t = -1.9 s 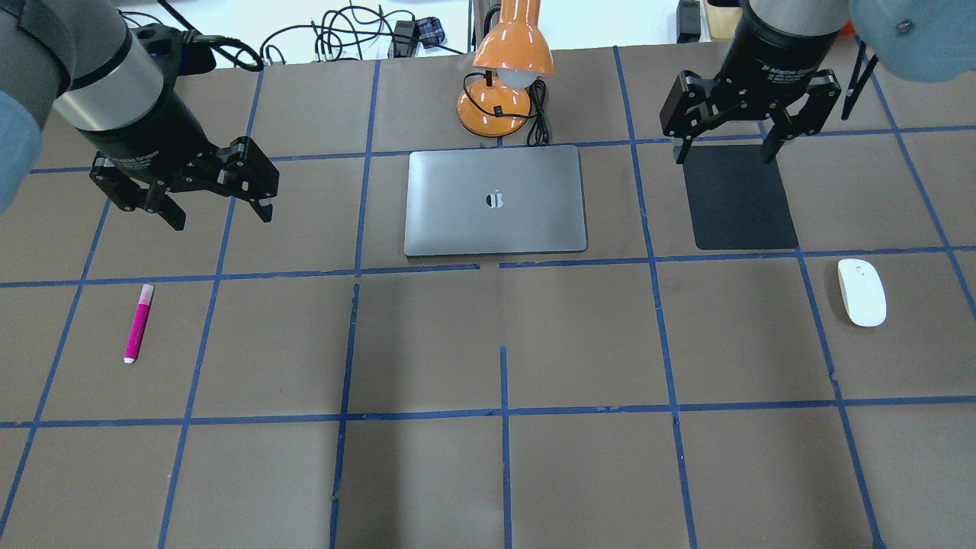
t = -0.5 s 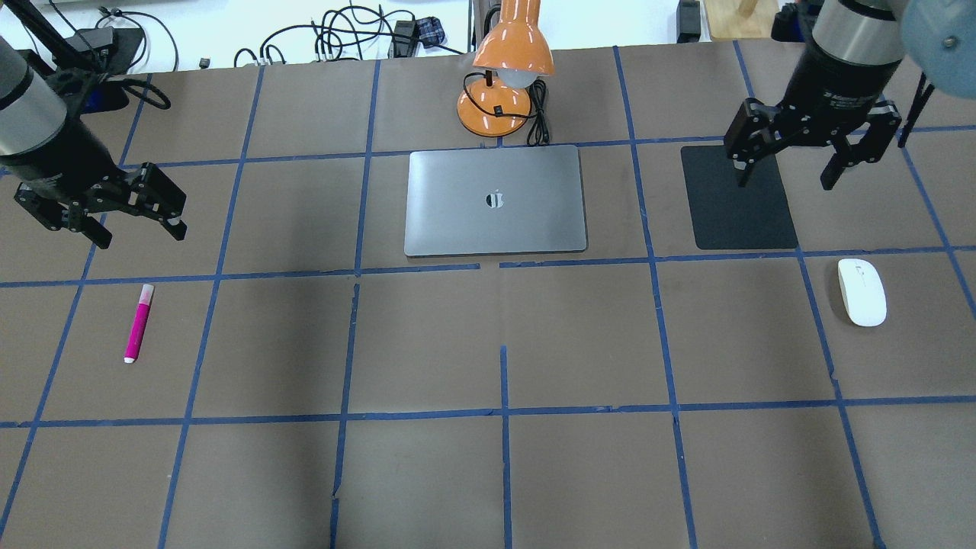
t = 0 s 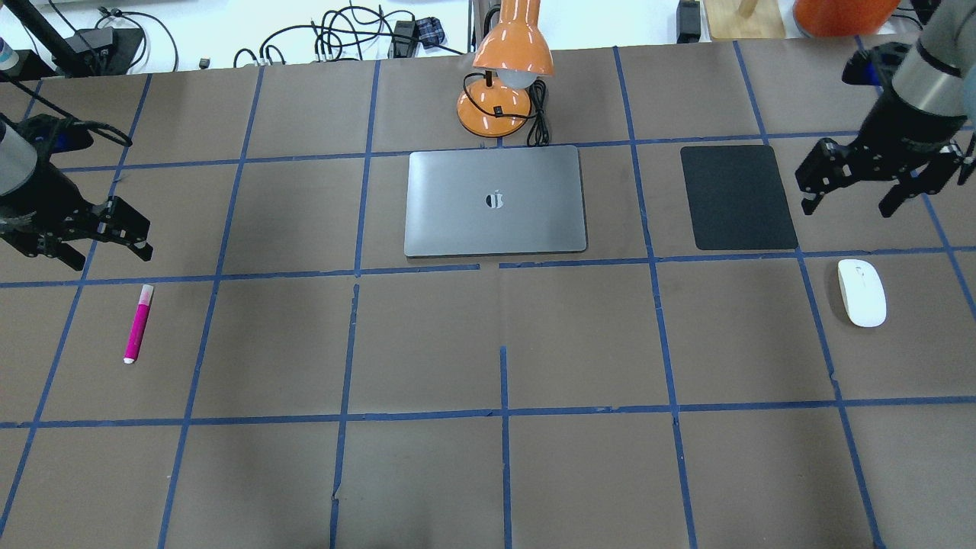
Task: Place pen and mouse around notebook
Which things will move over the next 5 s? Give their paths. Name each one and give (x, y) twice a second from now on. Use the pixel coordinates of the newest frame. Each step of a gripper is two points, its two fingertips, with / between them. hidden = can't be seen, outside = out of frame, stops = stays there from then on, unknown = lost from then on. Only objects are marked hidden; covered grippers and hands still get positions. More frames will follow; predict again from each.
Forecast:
pink marker pen: (139, 323) (139, 323) (139, 323) (139, 323) (139, 323) (139, 323) (138, 323) (134, 322) (135, 314) (149, 280) (169, 248)
white computer mouse: (862, 291) (862, 291) (862, 291) (862, 291) (862, 291) (864, 275) (829, 202) (775, 191) (733, 184) (730, 188) (727, 192)
robot's left gripper: (82, 284)/(141, 277) (80, 298)/(135, 293) (91, 304)/(144, 299) (103, 312)/(155, 305) (107, 316)/(158, 310) (119, 316)/(153, 312) (124, 317)/(154, 313) (135, 319)/(147, 318) (126, 311)/(135, 310) (109, 275)/(120, 273) (165, 242)/(175, 239)
robot's right gripper: (841, 242)/(909, 241) (848, 294)/(910, 295) (846, 288)/(906, 289) (839, 284)/(898, 286) (834, 284)/(886, 286) (842, 270)/(879, 271) (797, 189)/(835, 188) (723, 172)/(757, 171) (713, 181)/(746, 181) (711, 184)/(746, 184) (713, 166)/(767, 165)

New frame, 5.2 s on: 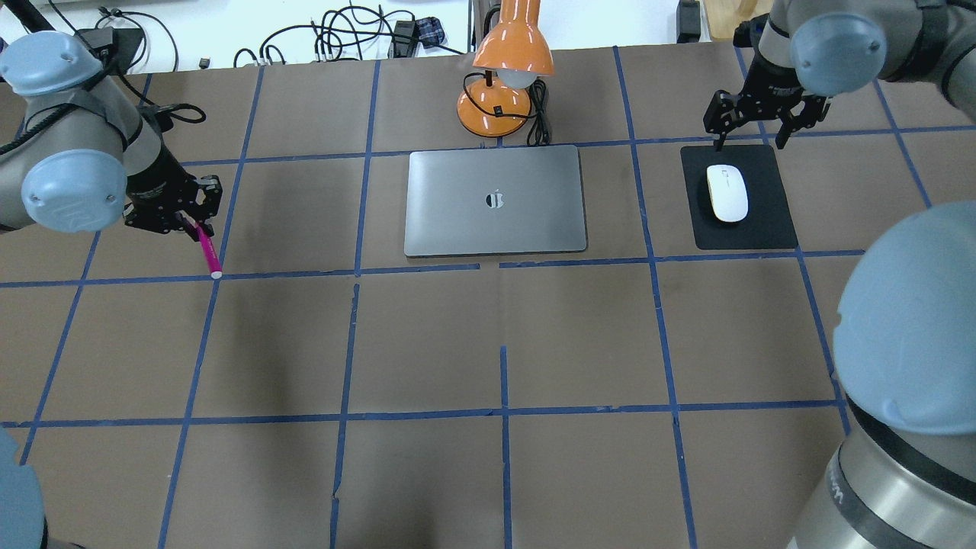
pink marker pen: (204, 242) (298, 251) (388, 258) (442, 264) (481, 280) (494, 298) (496, 301) stops
robot's left gripper: (199, 237)/(209, 234) (294, 239)/(303, 234) (376, 259)/(383, 252) (440, 260)/(445, 251) (472, 284)/(475, 276) (485, 303)/(487, 295) (486, 305)/(488, 296) (488, 309)/(490, 300) (491, 316)/(494, 300) (464, 303)/(480, 268) (396, 261)/(431, 217)
robot's right gripper: (718, 148)/(775, 146) (679, 133)/(750, 126) (659, 152)/(740, 144) (662, 155)/(738, 148) (664, 148)/(741, 145) (669, 146)/(747, 143) stops

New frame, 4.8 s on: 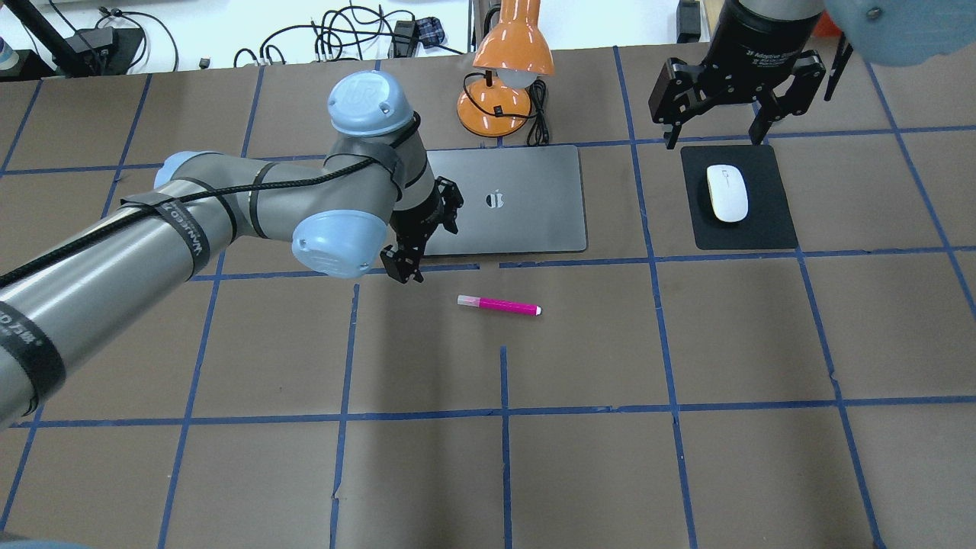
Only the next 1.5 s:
robot's left gripper: (418, 278)/(450, 234) (342, 233)/(388, 194) (266, 198)/(329, 174) (237, 209)/(307, 199)

